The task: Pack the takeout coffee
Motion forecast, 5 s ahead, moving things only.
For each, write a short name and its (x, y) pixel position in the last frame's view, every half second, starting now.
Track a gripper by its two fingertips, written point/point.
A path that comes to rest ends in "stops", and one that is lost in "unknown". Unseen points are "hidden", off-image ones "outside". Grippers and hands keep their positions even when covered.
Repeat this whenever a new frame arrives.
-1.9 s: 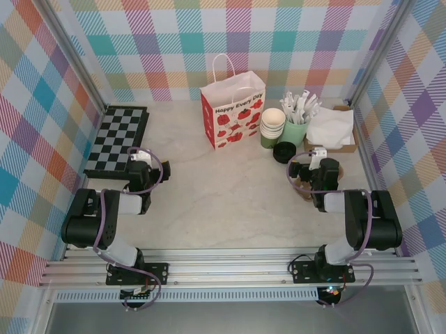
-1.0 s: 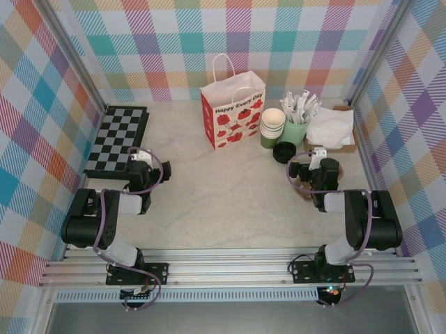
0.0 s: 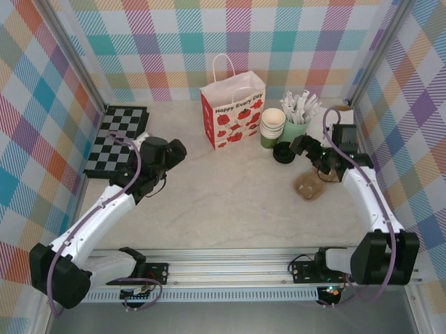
green paper cup: (272, 122) (272, 122) (272, 122) (272, 122) (272, 120) (272, 116) (260, 138) (227, 178) stops
robot's left gripper: (157, 162)/(178, 147) (179, 170)/(198, 155) (175, 171)/(197, 161) (174, 169)/(197, 160) (177, 168)/(200, 159) (180, 162)/(202, 153) (173, 163)/(194, 151) (166, 174)/(187, 160) (168, 175)/(188, 161) (168, 176)/(188, 161) (174, 177)/(194, 163)
robot's right gripper: (293, 146)/(311, 159) (277, 119)/(287, 132) (279, 121)/(284, 127) (280, 125)/(281, 126) (282, 120)/(282, 120) (284, 112)/(284, 112) (270, 150)/(270, 150) (237, 174)/(238, 174) (236, 175)/(236, 175) (236, 155)/(260, 162) (291, 152)/(302, 162)

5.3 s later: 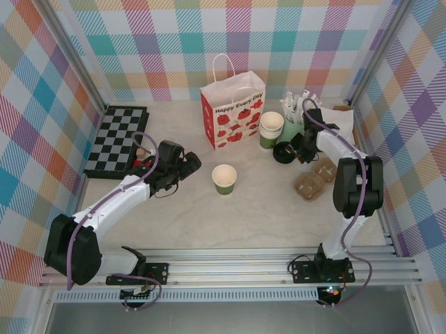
black cup lid: (284, 151) (283, 150) (284, 145) (262, 153) (256, 145) (253, 138) (251, 139) (252, 142) (253, 145) (254, 149) (241, 144)
robot's left gripper: (175, 177)/(195, 163) (176, 174)/(196, 159) (185, 171)/(205, 159) (221, 149)/(241, 151) (236, 154)/(252, 149) (240, 146)/(249, 141) (245, 144)/(245, 144) (245, 138)/(246, 138) (247, 147)/(247, 147) (246, 149)/(247, 149) (199, 135)/(219, 134)
robot's right gripper: (290, 151)/(296, 157) (291, 153)/(293, 155) (293, 150)/(294, 151) (269, 154)/(269, 154) (266, 144)/(266, 144) (262, 143)/(262, 143) (260, 143)/(261, 144) (254, 137)/(268, 132) (262, 140)/(267, 137) (264, 141)/(264, 141) (258, 132)/(258, 132)

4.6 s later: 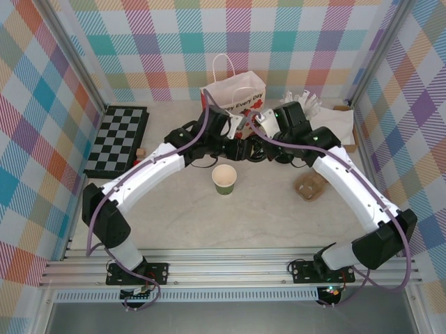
black cup lid: (254, 149) (238, 143) (224, 139) (220, 145) (215, 152) (212, 154) (208, 153) (202, 161) (217, 176) (221, 174) (224, 173)
robot's left gripper: (243, 149)/(251, 151) (191, 135)/(210, 130) (203, 142)/(212, 138) (204, 149)/(209, 148) (205, 153)/(208, 153) (207, 153)/(207, 153) (202, 149)/(202, 149) (191, 162)/(191, 162) (210, 177)/(210, 177) (213, 176)/(213, 176) (216, 172)/(216, 172)
robot's right gripper: (265, 141)/(265, 141) (250, 130)/(250, 129) (227, 133)/(227, 133) (218, 146)/(218, 146) (215, 150)/(215, 150) (213, 150)/(213, 149) (212, 150)/(213, 134) (232, 151)/(253, 140) (238, 172)/(255, 179) (233, 174)/(246, 180) (234, 174)/(244, 179)

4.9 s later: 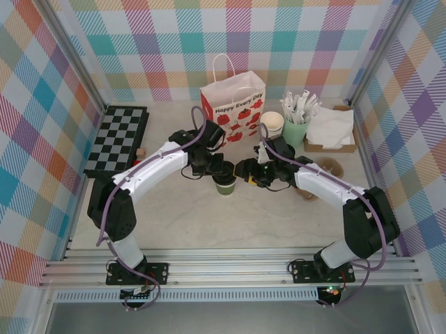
black cup lid: (224, 173) (224, 173) (225, 174) (225, 174) (227, 173) (229, 173) (230, 179) (231, 180) (231, 180) (231, 180) (223, 175)
robot's left gripper: (216, 172)/(216, 172) (216, 172)/(216, 172) (217, 173)/(217, 173) (218, 173)/(218, 173) (218, 175)/(218, 175) (226, 164)/(226, 164) (226, 173)/(226, 173) (226, 174)/(226, 174) (226, 175)/(226, 175) (225, 174)/(225, 174) (216, 173)/(216, 173)
robot's right gripper: (234, 174)/(245, 180) (236, 175)/(244, 179) (235, 176)/(244, 180) (237, 177)/(242, 180) (236, 178)/(240, 181) (247, 165)/(254, 171) (244, 172)/(250, 177) (243, 174)/(248, 179) (242, 176)/(246, 179) (240, 174)/(245, 178) (247, 159)/(261, 172)

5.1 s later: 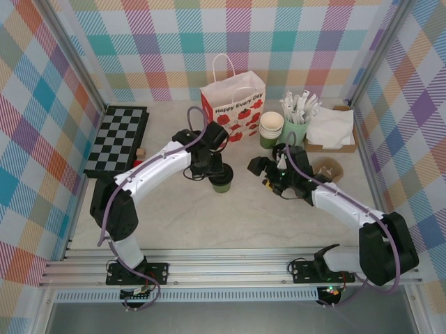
green paper cup: (221, 178) (220, 178) (218, 177) (218, 177) (222, 176) (225, 175) (230, 176) (235, 178) (241, 179) stops
black cup lid: (221, 174) (220, 173) (218, 172) (218, 172) (222, 171) (226, 171) (231, 172) (236, 173) (241, 174) stops
robot's left gripper: (212, 173)/(212, 173) (211, 175)/(211, 175) (210, 175)/(210, 175) (211, 175)/(211, 175) (211, 176)/(211, 176) (216, 171)/(216, 171) (232, 171)/(232, 171) (235, 172)/(235, 172) (232, 171)/(237, 171) (209, 162)/(235, 161) (186, 181)/(210, 173)
robot's right gripper: (248, 167)/(262, 181) (232, 180)/(245, 190) (223, 182)/(234, 191) (222, 181)/(233, 190) (222, 181)/(233, 193) (241, 166)/(253, 179) (255, 163)/(266, 176) (244, 170)/(253, 180) (244, 174)/(254, 184) (244, 170)/(259, 183) (238, 168)/(256, 176)

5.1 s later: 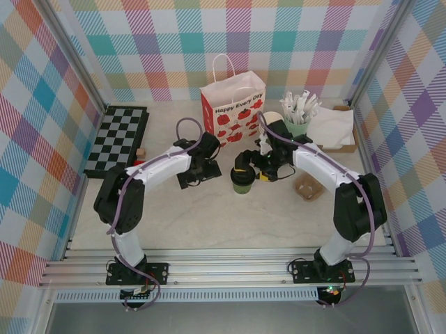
green paper cup: (242, 180) (242, 179) (242, 179) (242, 178) (254, 174) (287, 165) (300, 154) (304, 148) stops
black cup lid: (243, 175) (243, 175) (242, 175) (242, 174) (254, 170) (288, 161) (302, 150) (306, 143) stops
robot's left gripper: (189, 183)/(213, 176) (195, 189)/(218, 182) (199, 189)/(222, 181) (200, 190)/(223, 183) (201, 187)/(224, 180) (197, 179)/(219, 170) (196, 177)/(217, 167) (200, 174)/(221, 165) (202, 173)/(224, 164) (201, 171)/(223, 163) (201, 159)/(221, 148)
robot's right gripper: (236, 170)/(256, 177) (232, 173)/(254, 179) (233, 174)/(253, 179) (231, 176)/(252, 180) (243, 173)/(260, 176) (284, 161)/(299, 168) (301, 148)/(315, 157) (298, 139)/(312, 151) (297, 138)/(312, 150) (298, 133)/(315, 148) (318, 134)/(338, 149)

